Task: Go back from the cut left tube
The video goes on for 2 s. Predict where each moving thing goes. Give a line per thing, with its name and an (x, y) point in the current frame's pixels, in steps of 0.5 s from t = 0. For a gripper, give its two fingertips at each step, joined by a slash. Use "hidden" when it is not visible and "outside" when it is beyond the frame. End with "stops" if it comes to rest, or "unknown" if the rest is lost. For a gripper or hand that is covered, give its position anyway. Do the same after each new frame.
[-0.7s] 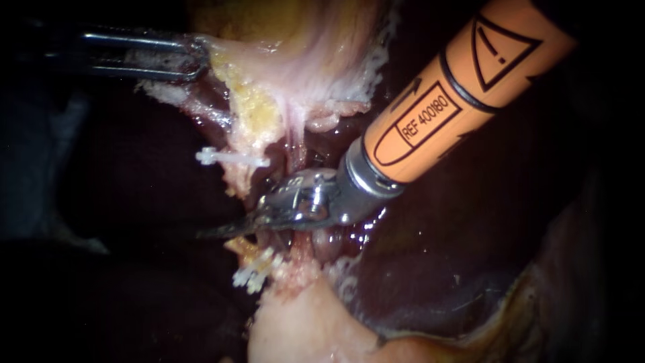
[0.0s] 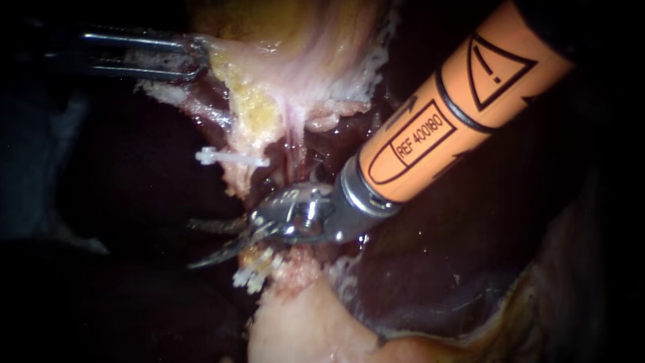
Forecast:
left gripper: (206, 43)/(205, 72) (206, 44)/(205, 72) (211, 49)/(210, 77) (219, 55)/(216, 82) (226, 61)/(223, 87)
right gripper: (188, 223)/(187, 268) (280, 213)/(282, 272) (327, 203)/(330, 264) (363, 193)/(366, 254) (399, 183)/(402, 244)

